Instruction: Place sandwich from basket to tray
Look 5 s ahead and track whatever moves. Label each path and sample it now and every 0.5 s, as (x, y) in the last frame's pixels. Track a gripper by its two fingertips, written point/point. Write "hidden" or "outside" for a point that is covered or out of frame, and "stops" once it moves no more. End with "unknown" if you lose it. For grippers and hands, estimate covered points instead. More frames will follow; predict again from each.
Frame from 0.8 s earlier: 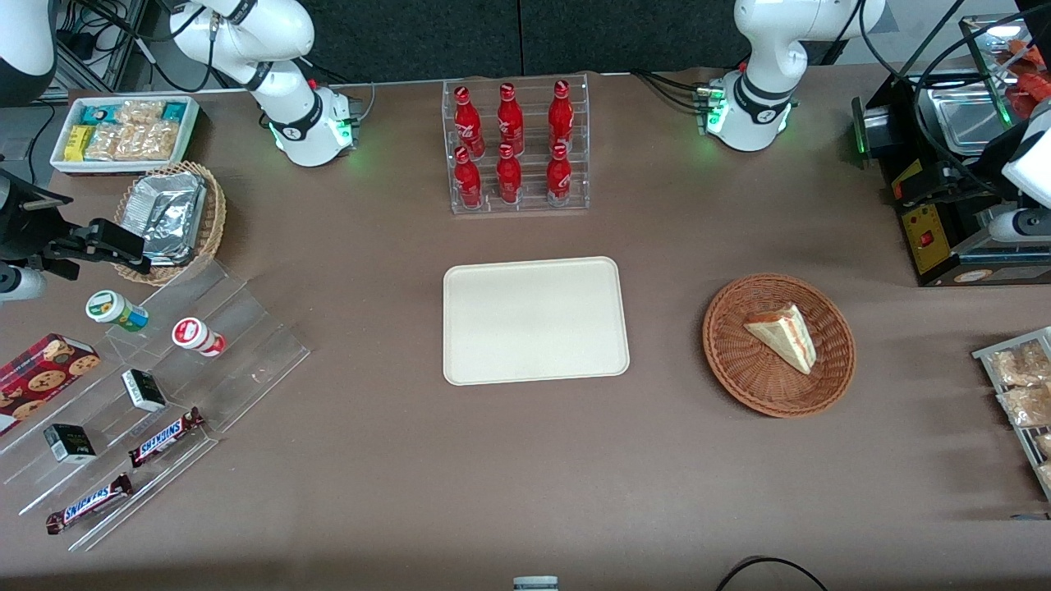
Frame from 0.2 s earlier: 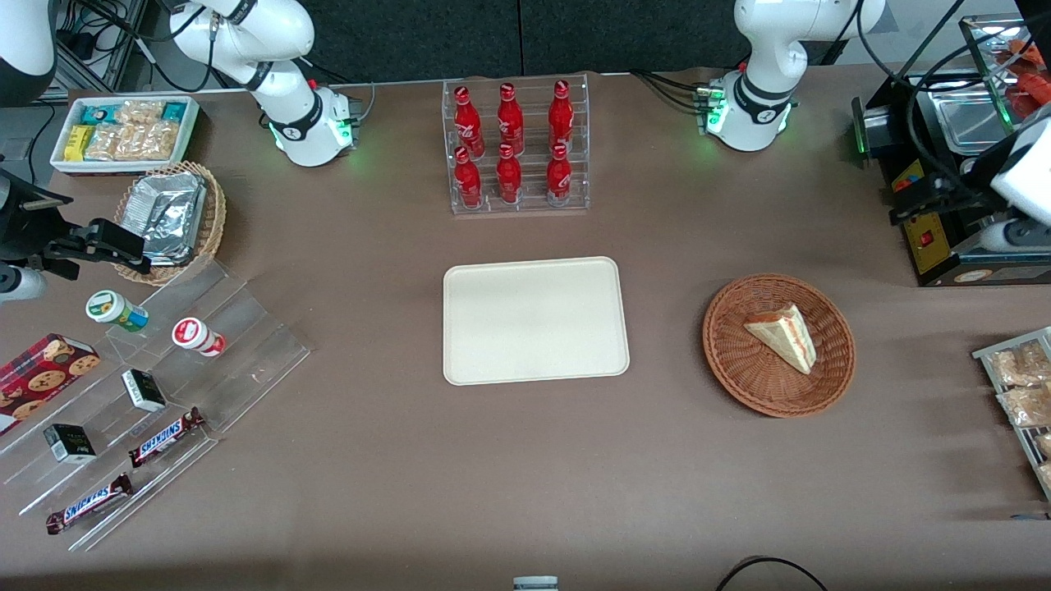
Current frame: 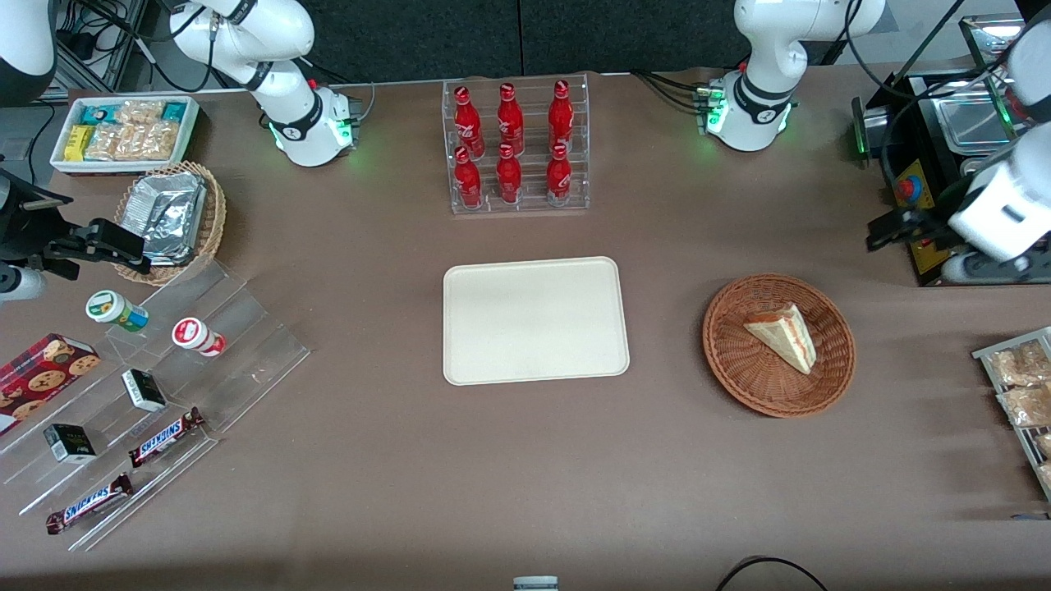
triangular sandwich: (783, 337) (783, 337) (783, 337) (783, 337) (783, 337) (783, 337) (785, 336) (748, 337) (687, 339) (610, 334) (544, 326)
gripper: (871, 245)/(933, 244) (822, 289)/(874, 278) (802, 317)/(845, 296) (792, 331)/(825, 302) (784, 341)/(814, 310) (768, 343)/(796, 313) (769, 327)/(783, 312) (782, 327)/(789, 320) (680, 314)/(690, 310) (581, 306)/(590, 304) (538, 300)/(546, 299)

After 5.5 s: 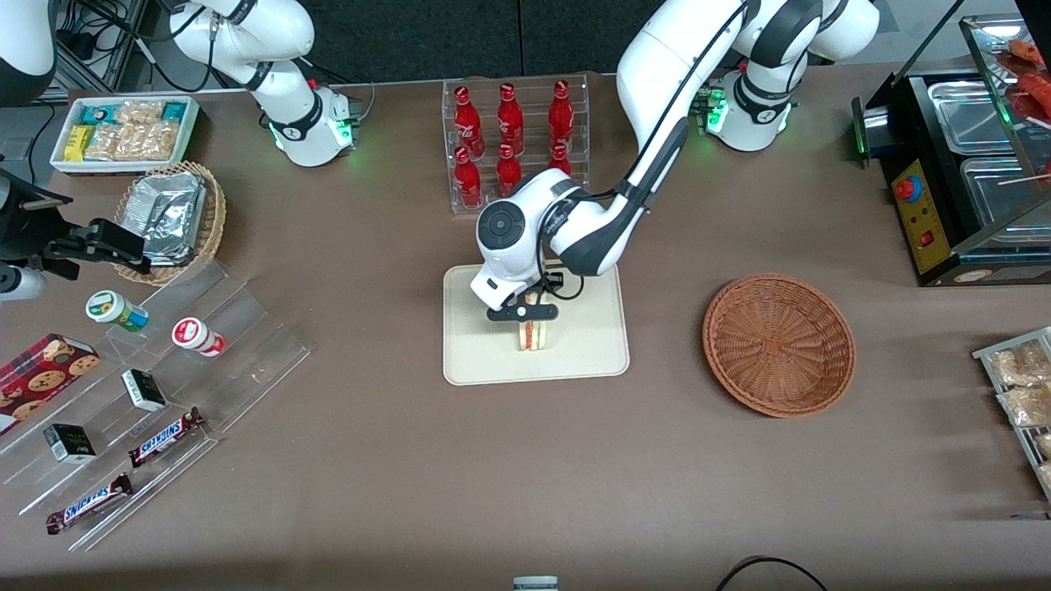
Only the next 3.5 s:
gripper: (530, 295)/(538, 294) (531, 294)/(539, 294) (523, 295)/(548, 292) (511, 298)/(553, 293) (554, 319)/(601, 307) (629, 337)/(680, 326) (706, 318)/(762, 316) (792, 266)/(853, 271)

